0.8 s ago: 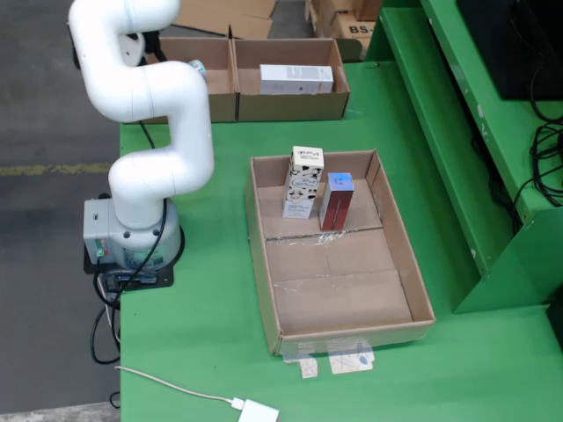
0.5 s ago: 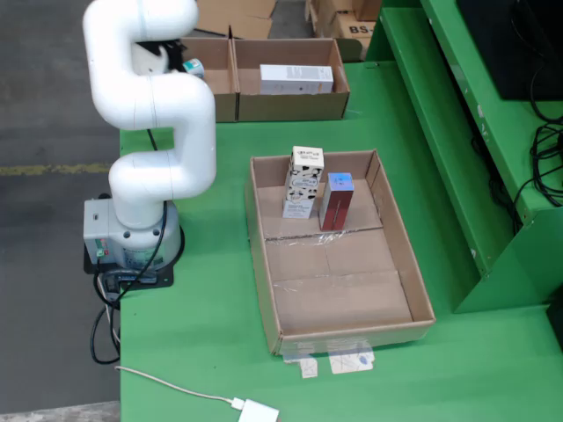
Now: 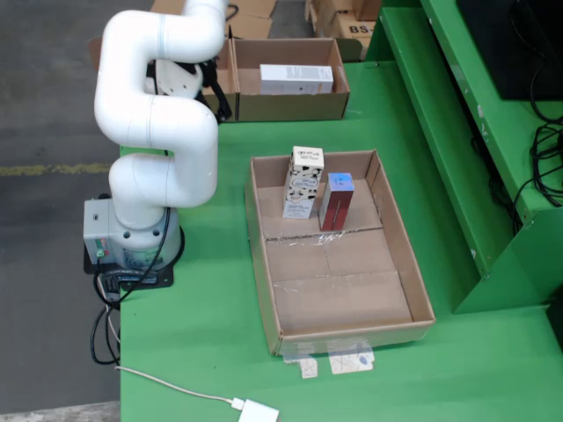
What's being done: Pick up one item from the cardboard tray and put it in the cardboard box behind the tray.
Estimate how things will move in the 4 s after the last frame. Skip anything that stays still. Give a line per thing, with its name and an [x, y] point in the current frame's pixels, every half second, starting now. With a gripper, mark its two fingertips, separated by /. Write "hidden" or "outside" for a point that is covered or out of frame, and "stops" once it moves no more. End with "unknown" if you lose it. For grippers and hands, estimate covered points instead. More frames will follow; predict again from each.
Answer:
black two-finger gripper: [202, 134]/[140, 90] [222, 151]/[161, 104] [234, 176]/[175, 127] [238, 209]/[179, 159] [240, 229]/[179, 178] [239, 244]/[177, 193] [236, 258]/[172, 207] [227, 270]/[162, 219] [218, 282]/[152, 232]

